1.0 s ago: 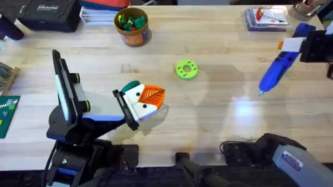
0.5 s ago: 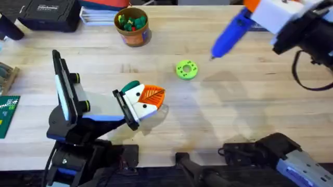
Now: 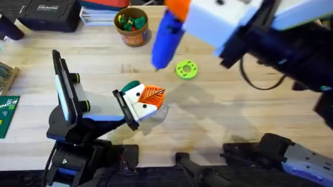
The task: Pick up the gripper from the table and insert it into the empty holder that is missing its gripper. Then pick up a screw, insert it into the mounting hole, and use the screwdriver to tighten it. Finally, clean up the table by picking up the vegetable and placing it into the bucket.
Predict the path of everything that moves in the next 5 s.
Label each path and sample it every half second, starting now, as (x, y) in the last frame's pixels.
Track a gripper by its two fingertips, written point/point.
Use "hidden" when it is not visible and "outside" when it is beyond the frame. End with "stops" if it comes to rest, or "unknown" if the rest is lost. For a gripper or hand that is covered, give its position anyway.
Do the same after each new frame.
blue electric screwdriver: (175, 16) (156, 26) (138, 35) (130, 40) (130, 40) (127, 35) (134, 16) (161, 20) (197, 43) (227, 61) (227, 61)
left gripper: (164, 89)/(165, 91) (165, 90)/(165, 92) (165, 90)/(165, 92) (165, 90)/(165, 92) (165, 90)/(165, 92) (165, 90)/(165, 92) (165, 90)/(165, 92) (163, 87)/(167, 95) (159, 82)/(171, 100) (154, 78)/(170, 102) (145, 77)/(151, 93)
right gripper: (166, 1)/(178, 0) (144, 18)/(157, 8) (123, 36)/(135, 16) (114, 44)/(126, 19) (113, 45)/(126, 20) (111, 41)/(123, 16) (117, 15)/(130, 5) (145, 16)/(157, 13) (184, 42)/(194, 35) (215, 63)/(222, 53) (213, 59)/(221, 51)

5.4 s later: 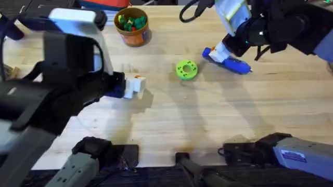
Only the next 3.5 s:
green toy vegetable: hidden (130, 89) (130, 89) (130, 89) (130, 89) hidden hidden (137, 23)
left gripper: (138, 77)/(136, 85) (135, 81)/(134, 93) (133, 82)/(131, 92) (136, 83)/(130, 95) (124, 72)/(132, 80) (123, 47)/(131, 54) (128, 32)/(136, 37) (132, 19)/(141, 23)

